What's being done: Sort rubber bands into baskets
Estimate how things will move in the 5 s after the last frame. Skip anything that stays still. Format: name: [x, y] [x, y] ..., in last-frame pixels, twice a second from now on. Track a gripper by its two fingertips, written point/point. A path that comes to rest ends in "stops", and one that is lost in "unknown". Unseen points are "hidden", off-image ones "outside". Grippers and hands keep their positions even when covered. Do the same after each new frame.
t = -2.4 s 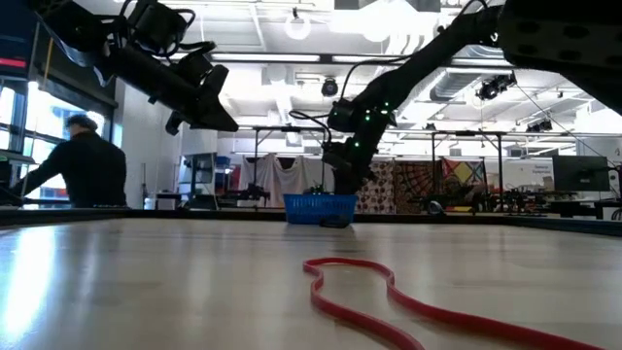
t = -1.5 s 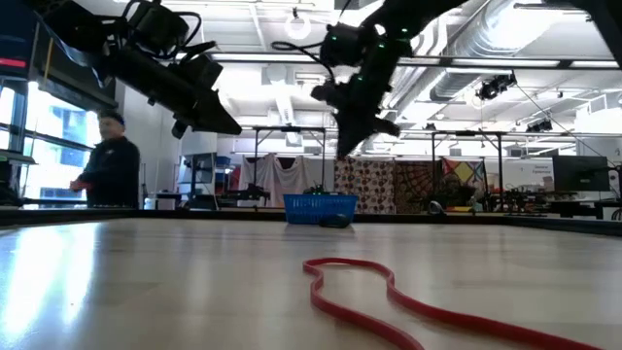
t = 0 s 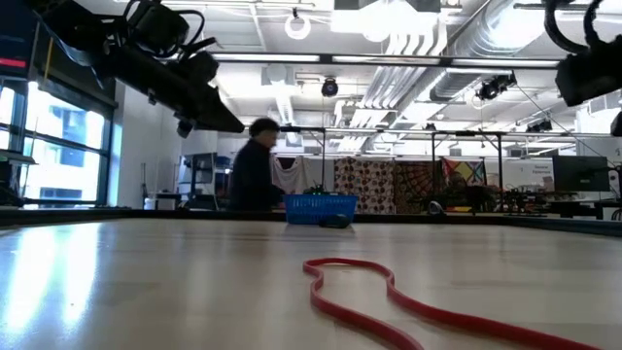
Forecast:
robot's left gripper: [244, 129]/[244, 129] [247, 114]/[247, 114] [247, 115]/[247, 115] [248, 118]/[248, 118] [246, 122]/[246, 122] stops

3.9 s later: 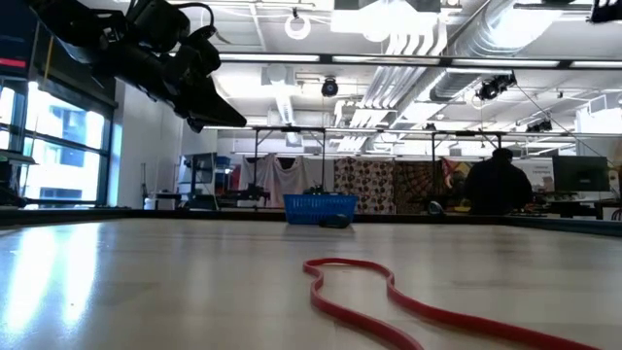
robot's left gripper: [246, 124]/[246, 124] [246, 124]/[246, 124] [246, 124]/[246, 124] [246, 124]/[246, 124] [246, 124]/[246, 124] [246, 124]/[246, 124] [247, 120]/[247, 120] [239, 90]/[239, 90] [293, 37]/[293, 37] [365, 46]/[365, 46] [366, 53]/[366, 53]

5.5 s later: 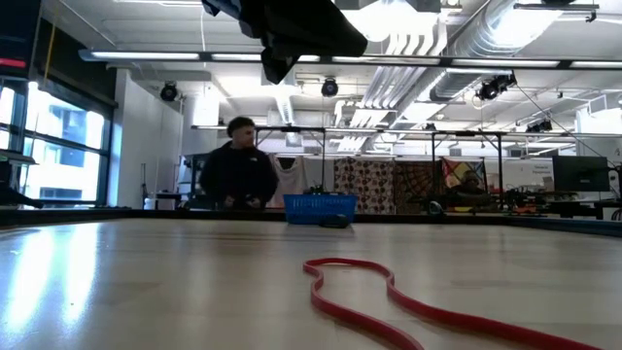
red rubber band: [408, 308] [408, 308] [408, 308] [408, 308] [408, 308] [408, 308] [404, 307] [400, 305] [397, 303] [354, 262] hidden
robot's left gripper: [366, 53]/[366, 53] [361, 56]/[361, 56] [327, 94]/[326, 82] [313, 222]/[318, 213] [327, 212]/[332, 207] [339, 272]/[345, 272] [320, 276]/[320, 276] [313, 249]/[316, 249] [301, 271]/[303, 272] [308, 189]/[308, 189] [255, 37]/[255, 37]

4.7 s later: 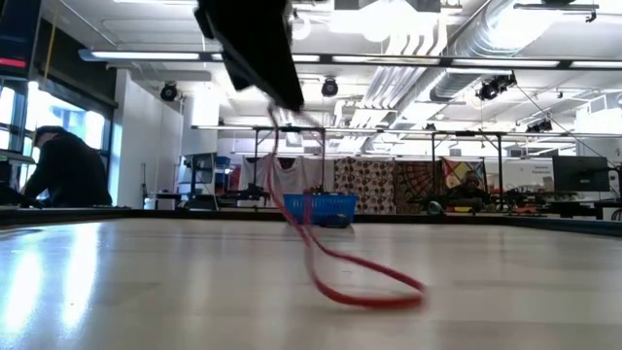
robot's left gripper: [298, 119]/[298, 119] outside outside outside outside outside outside [116, 84]/[115, 83] [307, 140]/[307, 140] [326, 181]/[329, 181] [337, 188]/[347, 188]
robot's right gripper: outside outside outside outside outside outside outside outside [574, 125]/[574, 125] [485, 139]/[485, 139] [461, 136]/[461, 136]

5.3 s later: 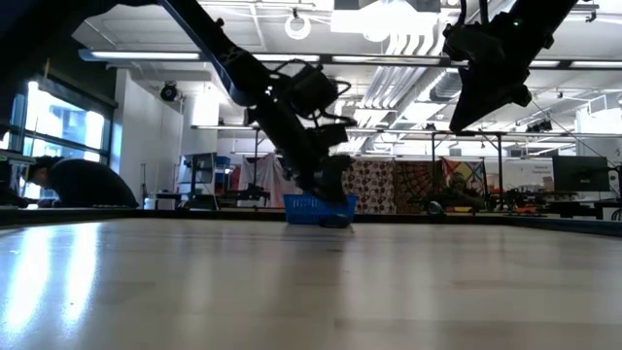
black rubber band: [334, 222] [334, 222] [333, 223] [333, 223] [333, 223] [332, 222] [324, 169] hidden hidden hidden hidden
robot's left gripper: [335, 202]/[346, 205] [338, 218]/[345, 223] [344, 175]/[344, 175] [341, 196]/[343, 197] [338, 214]/[342, 221] [337, 215]/[337, 216] [325, 163]/[325, 163] [309, 179]/[309, 179] [304, 191]/[304, 191] [301, 197]/[302, 197] [311, 168]/[315, 167]
robot's right gripper: [455, 132]/[455, 132] [454, 132]/[454, 132] [454, 133]/[454, 133] [453, 133]/[453, 133] [453, 133]/[453, 133] [453, 133]/[453, 133] [453, 133]/[453, 133] [451, 131]/[451, 131] [447, 129]/[447, 129] [441, 127]/[441, 127] [442, 128]/[442, 128]

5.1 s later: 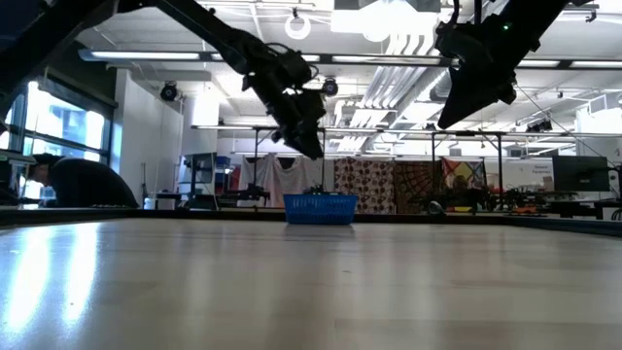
robot's left gripper: [314, 158]/[319, 157] [328, 151]/[334, 149] [341, 111]/[344, 110] [322, 77]/[322, 77] [298, 62]/[298, 62] [253, 56]/[253, 56] [199, 68]/[199, 68] [165, 83]/[165, 83] [165, 93]/[165, 93] [169, 105]/[169, 105] [169, 105]/[169, 105]
robot's right gripper: [442, 129]/[442, 129] [437, 122]/[437, 122] [435, 93]/[435, 93] [421, 75]/[421, 75] [433, 62]/[433, 62] [477, 90]/[477, 90] [483, 114]/[483, 114] [484, 119]/[484, 119] [483, 120]/[483, 120] [480, 126]/[480, 126] [480, 125]/[480, 125]

